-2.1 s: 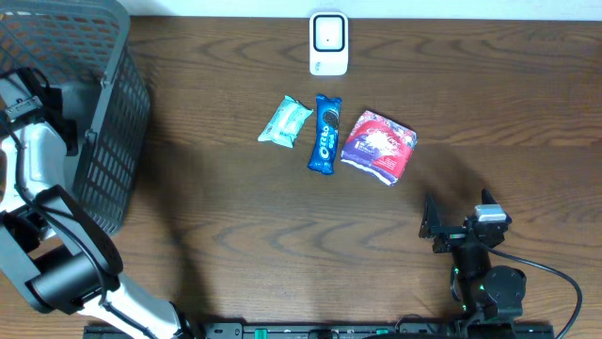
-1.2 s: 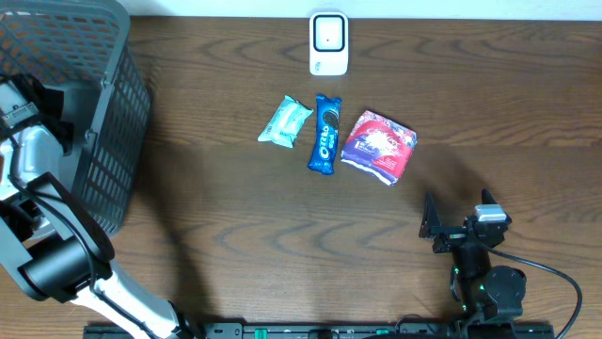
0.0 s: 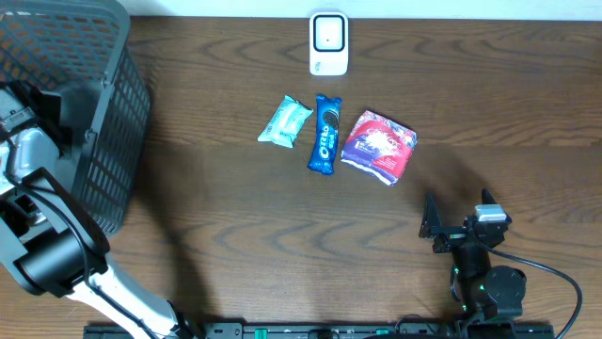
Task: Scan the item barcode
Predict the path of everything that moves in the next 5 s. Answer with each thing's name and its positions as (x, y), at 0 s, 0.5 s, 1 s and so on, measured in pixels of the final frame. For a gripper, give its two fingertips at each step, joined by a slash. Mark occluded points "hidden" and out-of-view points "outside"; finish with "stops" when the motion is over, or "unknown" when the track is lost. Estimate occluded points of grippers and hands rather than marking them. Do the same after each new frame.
small orange box: hidden (5, 31) hidden (368, 77) (404, 81) (405, 93) (406, 99) (405, 97) stops
robot's left gripper: (42, 142)/(44, 142) outside outside (367, 80)/(369, 80) (398, 78)/(399, 79) (406, 97)/(407, 97) (387, 93)/(424, 97) (300, 70)/(343, 64) (207, 137)/(257, 130) (203, 148)/(254, 141) (203, 149)/(254, 141)
robot's right gripper: (428, 194)/(479, 190) (428, 194)/(479, 190) (428, 194)/(479, 190) (428, 194)/(479, 190) (428, 194)/(479, 190) (428, 194)/(479, 190) (428, 194)/(479, 190) (428, 194)/(479, 190) (428, 194)/(479, 190) (428, 194)/(479, 190) (398, 208)/(429, 195)

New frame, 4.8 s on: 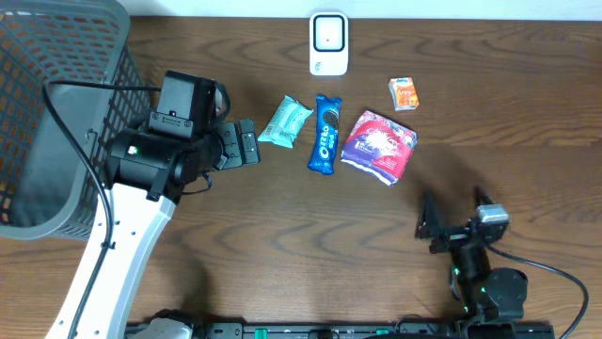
purple and pink packet: (379, 147) (379, 147) (379, 147) (379, 147) (379, 147) (379, 147) (380, 146) (428, 148) (503, 137) (491, 144) (470, 154)
robot's right gripper: (423, 193)/(472, 188) (411, 220)/(426, 191) (422, 180)/(459, 178) (389, 136)/(425, 146) (389, 151)/(424, 167) (392, 151)/(420, 164) (394, 160)/(395, 161) (445, 160)/(445, 160) (515, 152)/(516, 152) (496, 157)/(497, 158) (406, 140)/(436, 141)

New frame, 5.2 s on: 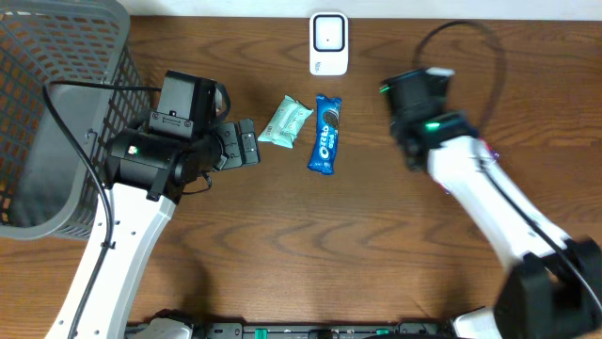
purple and pink packet: (463, 157) (454, 153) (447, 150) (440, 146) (422, 136) (414, 131) (416, 131) (420, 129) stops
blue Oreo pack: (325, 135) (325, 135) (325, 135) (325, 135) (325, 135) (325, 135) (325, 135) (325, 135) (325, 135) (325, 137) (371, 146)
robot's right gripper: (413, 113)/(454, 120) (487, 139)/(525, 160) (500, 161)/(512, 170) (480, 166)/(483, 169) (432, 150)/(437, 153) (424, 125)/(434, 130) (352, 123)/(375, 128) (319, 130)/(342, 139) (320, 131)/(333, 137) (323, 141)/(323, 141) (375, 138)/(375, 138)

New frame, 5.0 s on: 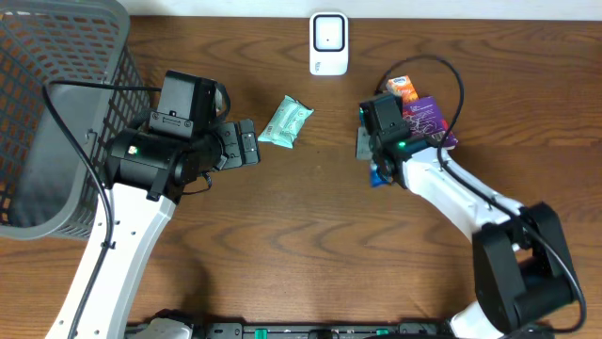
blue Oreo pack: (375, 147) hidden (383, 145) (385, 145) (386, 145) (387, 145) (383, 146) (373, 149) (362, 152) (348, 151) (333, 148)
robot's right gripper: (377, 134)/(377, 134) (377, 134)/(386, 132) (359, 151)/(381, 143) (363, 147)/(375, 143) (348, 144)/(368, 134) (371, 142)/(392, 133) (363, 148)/(384, 139) (360, 151)/(379, 144) (359, 150)/(359, 150) (320, 135)/(320, 135) (319, 146)/(320, 146)

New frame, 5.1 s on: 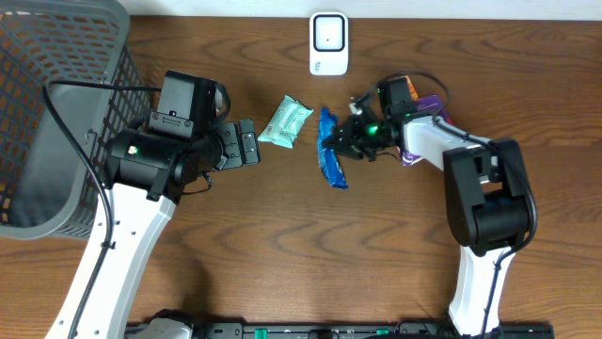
blue Oreo pack: (330, 148) (341, 148) (341, 148) (337, 139) (336, 133) (344, 149) (345, 151) (347, 151) (347, 151) (347, 151) (349, 155)
robot's right gripper: (325, 145)/(328, 148) (359, 119)/(372, 122) (329, 157)/(355, 155) (340, 167)/(340, 167) (336, 132)/(337, 132) (348, 168)/(354, 173) (362, 122)/(375, 127) (342, 148)/(344, 148) (363, 144)/(369, 146) (332, 150)/(340, 151) (337, 169)/(344, 170)

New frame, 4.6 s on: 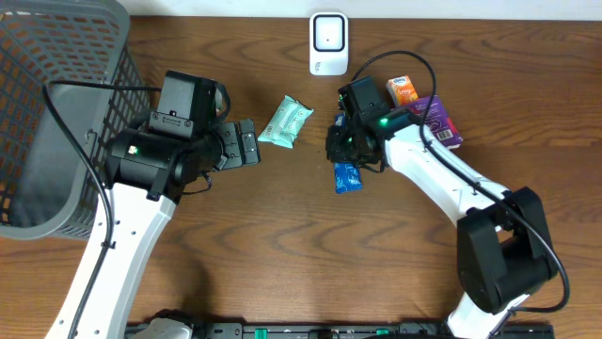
blue Oreo pack: (347, 151) (350, 156) (363, 160) (363, 160) (356, 152) (360, 142) (357, 140) (357, 134) stops
robot's right gripper: (329, 153)/(338, 153) (343, 171)/(351, 171) (352, 155)/(367, 157) (352, 145)/(352, 145) (343, 126)/(343, 126) (375, 118)/(375, 118) (349, 132)/(349, 132) (345, 124)/(346, 124) (361, 126)/(375, 126) (346, 126)/(390, 120) (367, 136)/(367, 136)

